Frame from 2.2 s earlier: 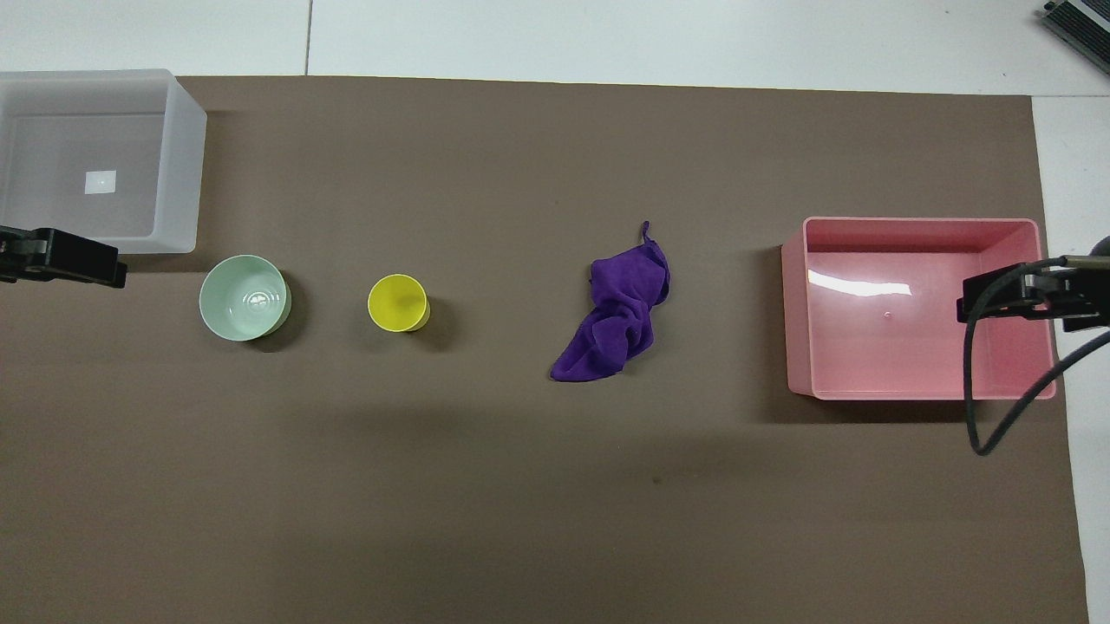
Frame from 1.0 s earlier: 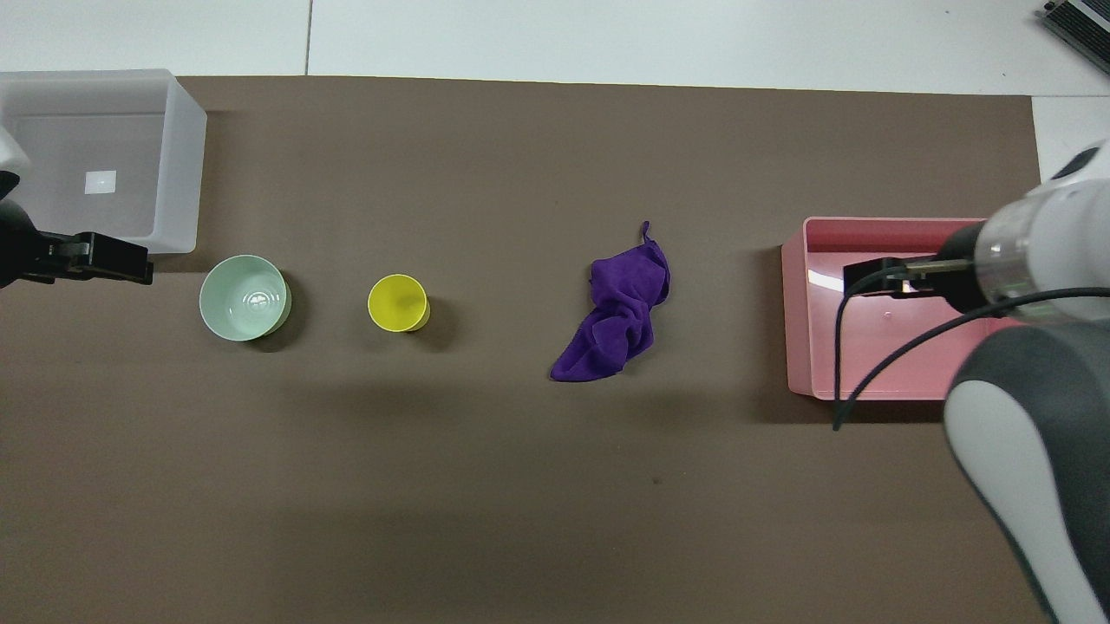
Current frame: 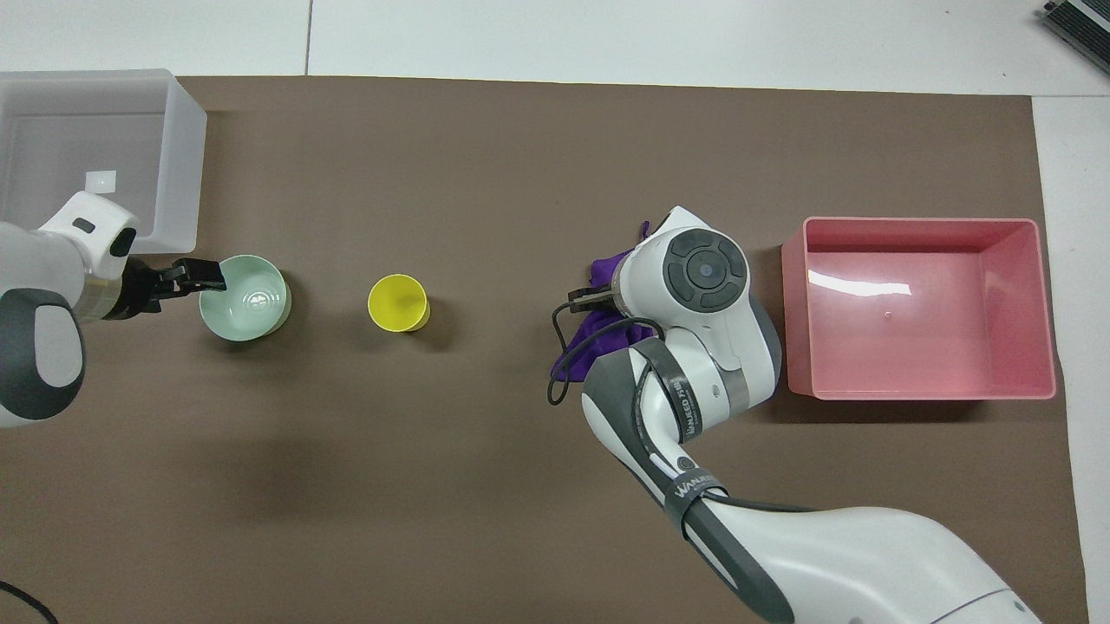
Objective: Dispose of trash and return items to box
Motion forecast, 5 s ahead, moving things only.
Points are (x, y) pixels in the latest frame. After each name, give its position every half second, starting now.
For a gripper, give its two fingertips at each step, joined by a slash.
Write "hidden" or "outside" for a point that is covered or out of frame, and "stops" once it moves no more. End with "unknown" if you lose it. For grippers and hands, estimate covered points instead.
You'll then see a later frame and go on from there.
pale green bowl: (245, 298) (245, 298) (231, 279) (185, 229) (116, 170) (74, 140) (85, 159) (95, 177) (95, 177) hidden (95, 177)
purple cloth: (616, 312) (616, 312) (644, 302) (735, 282) (865, 273) (936, 302) (902, 320) (878, 326) stops
robot's left gripper: (219, 280)/(159, 301) (235, 294)/(189, 315) (210, 299)/(208, 300) (129, 231)/(127, 231) (38, 155)/(36, 156) (38, 163)/(37, 164) (52, 188)/(51, 188) (48, 155)/outside (165, 178)/(100, 176) (329, 238)/(266, 228) (386, 283)/(325, 271)
robot's right gripper: (649, 291)/(589, 301) (640, 309)/(614, 312) (645, 302)/(642, 302) (773, 268)/(769, 268) (956, 269)/(952, 268) (938, 307)/(935, 306) (930, 316)/(891, 308) (986, 295)/(907, 283) (1086, 310)/(990, 293) outside/(1012, 295) (1102, 314)/(1004, 298)

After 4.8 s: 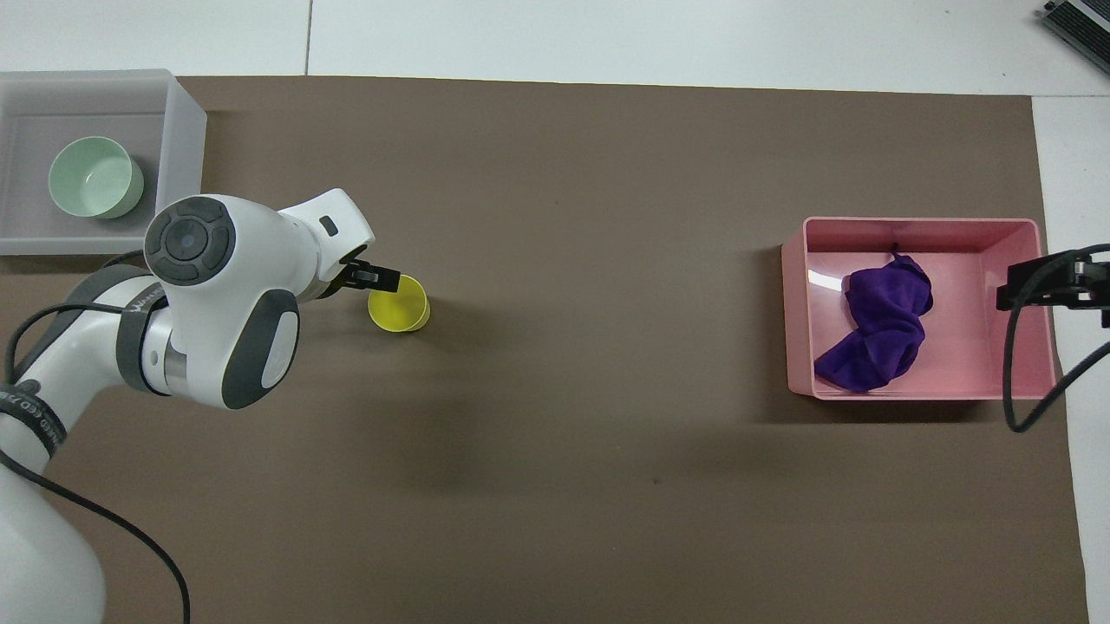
yellow cup: (399, 303) (399, 303) (400, 303) (344, 262) (334, 255) (138, 161) (70, 153) (84, 159) (91, 168) stops
robot's left gripper: (383, 276)/(322, 264) (387, 292)/(328, 280) (393, 300)/(372, 299) (328, 265)/(326, 265) (160, 180)/(158, 180) (23, 151)/(21, 151) (41, 158)/(39, 159) (59, 166)/(57, 167) (69, 158)/(33, 170) (64, 149)/outside (126, 223)/(45, 210)

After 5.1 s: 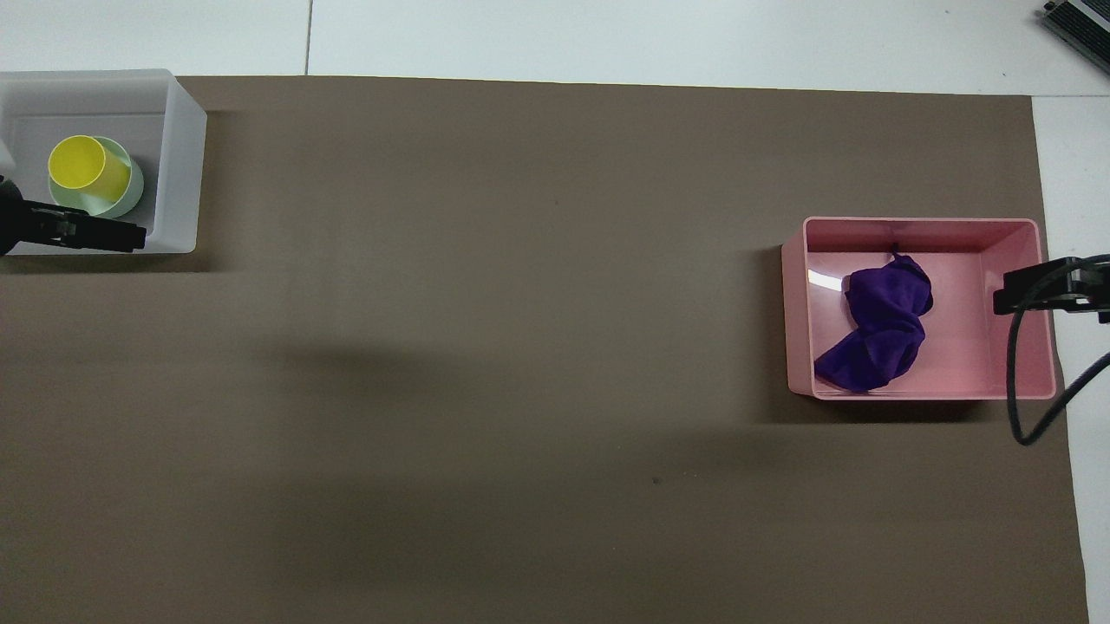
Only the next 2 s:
robot's left gripper: (137, 237)/(54, 222) (136, 261)/(47, 244) (149, 265)/(56, 249) (136, 274)/(43, 260) (137, 285)/(44, 272)

